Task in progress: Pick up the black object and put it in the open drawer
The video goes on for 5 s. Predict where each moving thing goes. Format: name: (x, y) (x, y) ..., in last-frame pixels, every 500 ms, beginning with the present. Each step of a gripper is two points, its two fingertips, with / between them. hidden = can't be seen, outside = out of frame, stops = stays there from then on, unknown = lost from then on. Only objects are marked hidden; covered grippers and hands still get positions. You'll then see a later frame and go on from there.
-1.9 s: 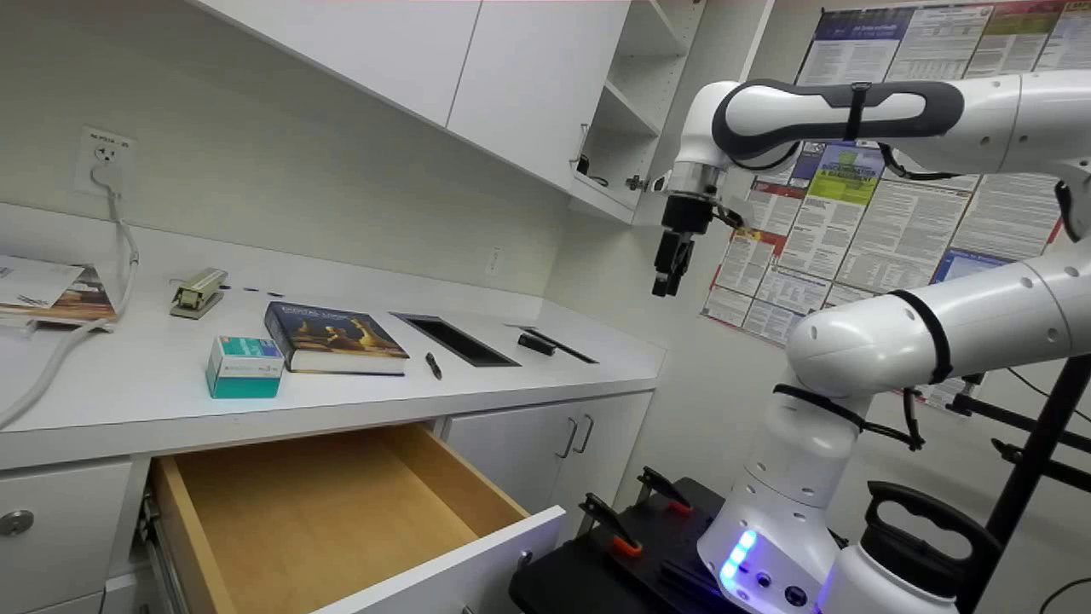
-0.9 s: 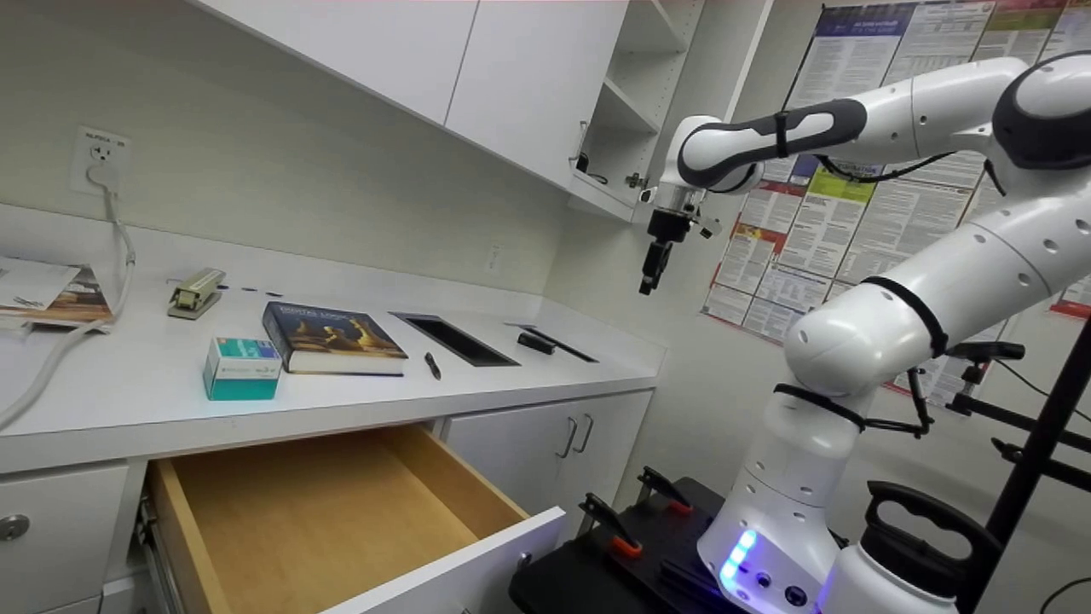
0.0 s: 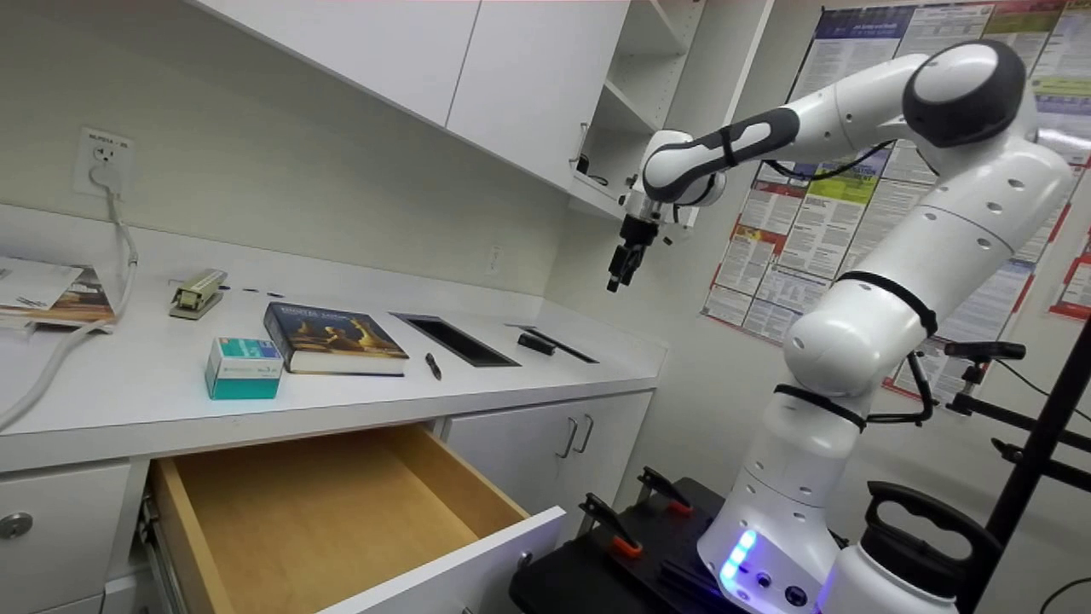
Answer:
gripper: (623, 283)/(611, 290) (597, 296)/(585, 301) (591, 300)/(579, 305) (574, 306)/(560, 307) (561, 314)/(547, 316) (556, 318)/(541, 322) (553, 321)/(542, 329) (552, 329)/(545, 339) (545, 335)/(540, 345) stops

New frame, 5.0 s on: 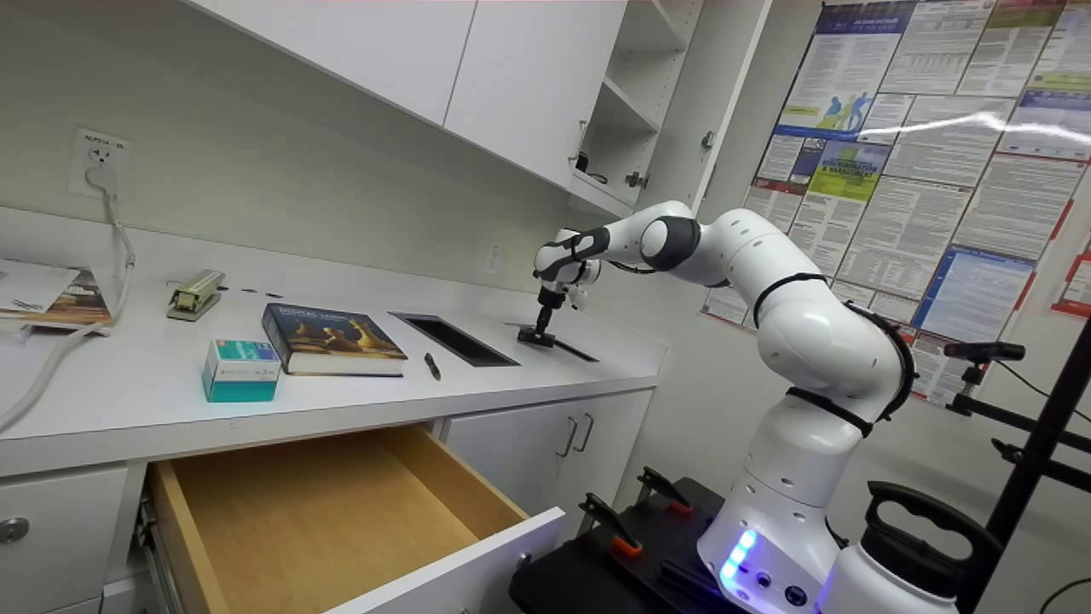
black stapler: (535, 338) (523, 335) (509, 335) (476, 336) (442, 321) (425, 308) (411, 310) (393, 332) (385, 383) (400, 425) (398, 452)
gripper: (537, 337)/(536, 343) (521, 334)/(521, 340) (522, 335)/(523, 341) (470, 335)/(475, 343) (439, 319)/(449, 330) (411, 298)/(426, 312) (402, 302)/(420, 316) (383, 325)/(403, 338) (375, 378)/(394, 394) (399, 422)/(415, 440) (405, 449)/(419, 467)

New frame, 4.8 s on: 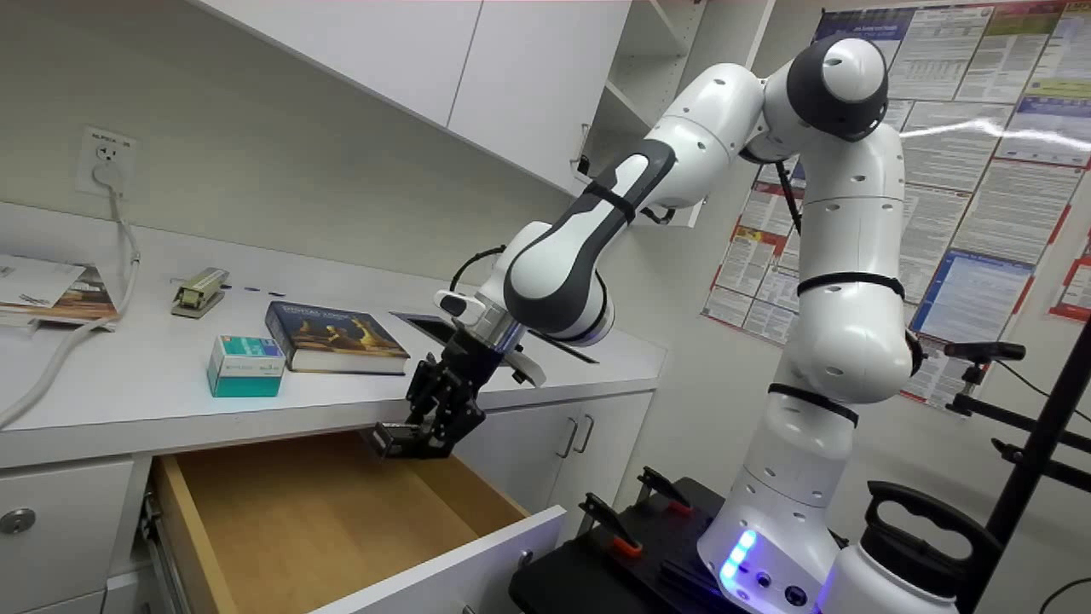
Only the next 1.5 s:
black stapler: (407, 442) (385, 468) (363, 494) (348, 512)
gripper: (404, 436)/(419, 454) (393, 466)/(407, 485) (365, 490)/(380, 509) (340, 510)/(356, 530)

